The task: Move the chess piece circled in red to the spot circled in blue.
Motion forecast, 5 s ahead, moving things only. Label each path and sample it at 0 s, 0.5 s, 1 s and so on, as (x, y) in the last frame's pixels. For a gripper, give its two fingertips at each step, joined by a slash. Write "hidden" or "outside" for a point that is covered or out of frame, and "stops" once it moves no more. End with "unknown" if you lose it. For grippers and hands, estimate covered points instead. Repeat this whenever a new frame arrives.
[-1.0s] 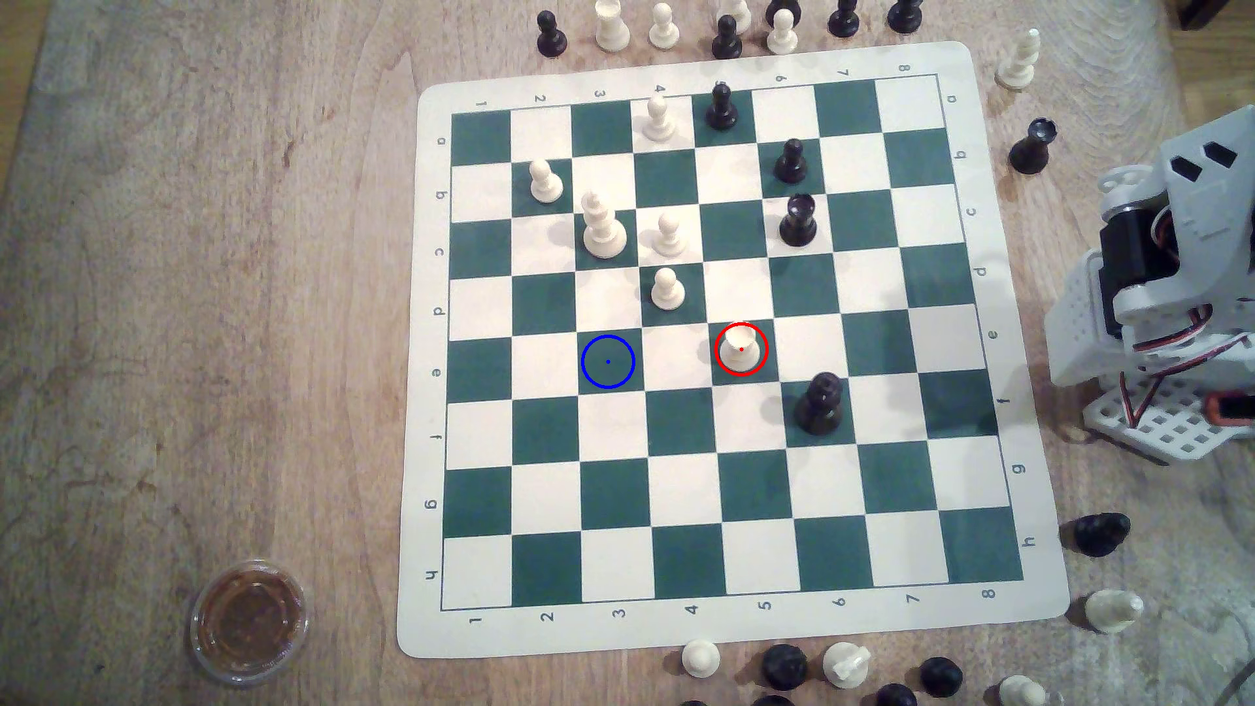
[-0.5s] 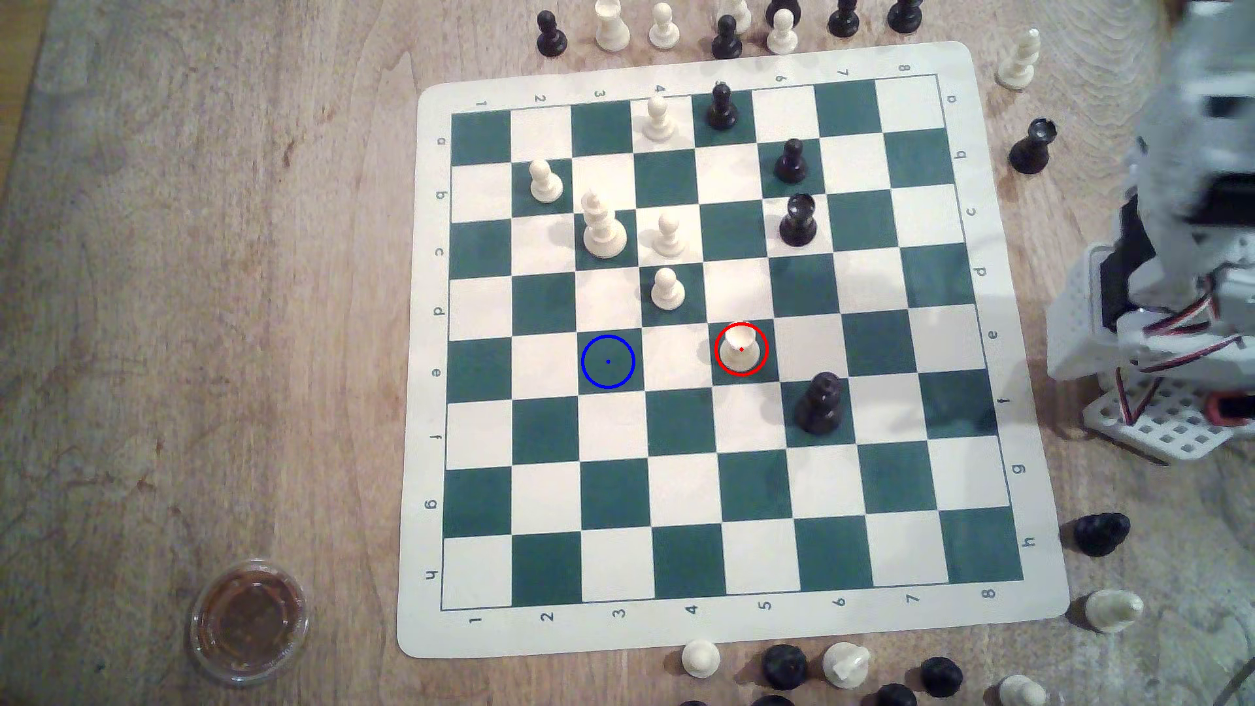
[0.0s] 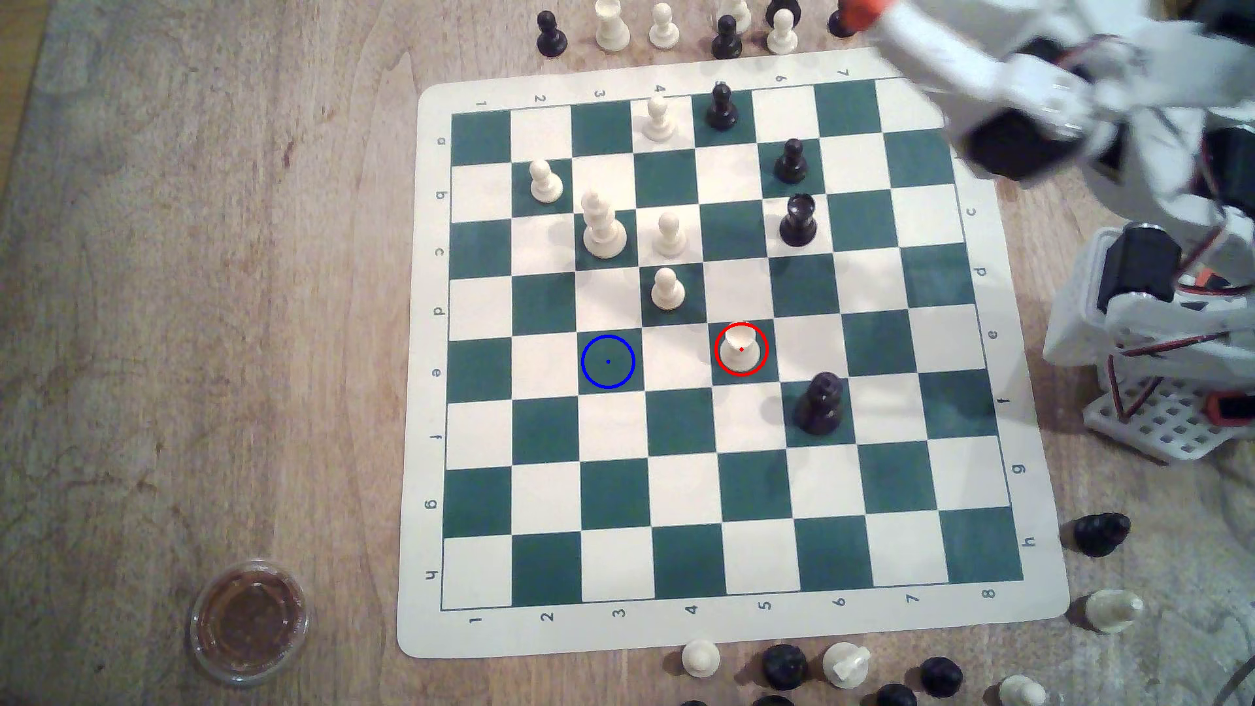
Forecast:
gripper: (798, 15)/(799, 12) (777, 217)/(777, 214) (772, 300)/(788, 251) (755, 340)/(769, 286) (754, 364)/(765, 316) (745, 370)/(754, 328) (723, 361)/(733, 326) (722, 364)/(726, 349) (714, 350)/(718, 335) (628, 349)/(631, 334) (603, 387)/(606, 373)

